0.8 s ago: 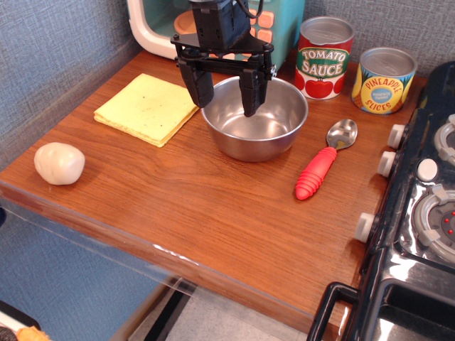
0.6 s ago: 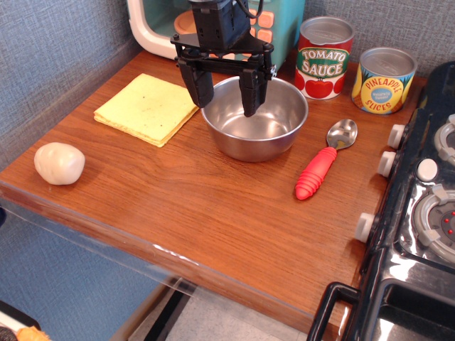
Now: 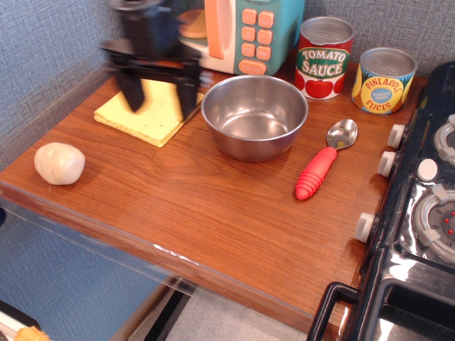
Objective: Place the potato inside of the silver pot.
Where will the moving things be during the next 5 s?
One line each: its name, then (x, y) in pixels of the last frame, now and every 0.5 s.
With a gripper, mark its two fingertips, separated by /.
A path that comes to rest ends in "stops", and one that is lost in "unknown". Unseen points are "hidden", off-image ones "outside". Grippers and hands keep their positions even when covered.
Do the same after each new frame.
beige potato: (60, 163) (60, 163) (60, 163) (58, 163) (65, 161) (85, 146) (134, 97) (215, 70) (249, 96) (258, 113) (259, 121)
black robot gripper: (136, 110)/(186, 119) (50, 130)/(107, 130) (26, 171)/(85, 156) (35, 177)/(88, 159) (45, 178)/(94, 161) (62, 160)/(113, 150) (109, 106)/(162, 108) (193, 78)/(238, 86) (222, 81)/(267, 91) (218, 75)/(264, 85) (200, 64)/(247, 74)

